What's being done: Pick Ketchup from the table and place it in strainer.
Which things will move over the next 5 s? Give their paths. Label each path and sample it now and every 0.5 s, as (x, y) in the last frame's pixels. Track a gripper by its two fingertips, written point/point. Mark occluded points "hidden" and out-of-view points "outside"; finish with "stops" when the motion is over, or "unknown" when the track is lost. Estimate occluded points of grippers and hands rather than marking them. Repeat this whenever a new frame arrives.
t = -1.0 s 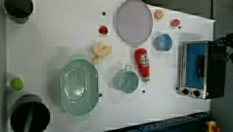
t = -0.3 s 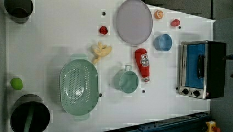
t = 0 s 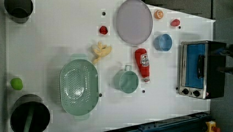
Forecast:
red ketchup bottle: (143, 64) (143, 64) (143, 64) (143, 64) (143, 64) (142, 62) (143, 62) (143, 66) (143, 70) (141, 74) (97, 85)
robot gripper: (214, 52)/(217, 69) (168, 59)/(180, 66) (155, 59)/(169, 60) (144, 62)/(157, 62) (136, 70)/(148, 69) (136, 68)/(147, 67) (139, 67)/(148, 66) (138, 71)/(149, 71) (136, 76)/(149, 76) (133, 81)/(148, 82) (90, 93)/(104, 94)

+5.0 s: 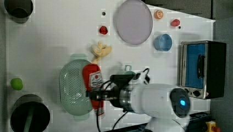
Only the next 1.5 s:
red ketchup bottle: (94, 86) (78, 84) stops
robot gripper: (86, 94)/(100, 95) (76, 91)/(89, 91) (99, 82)/(113, 85) (132, 66)/(149, 75)

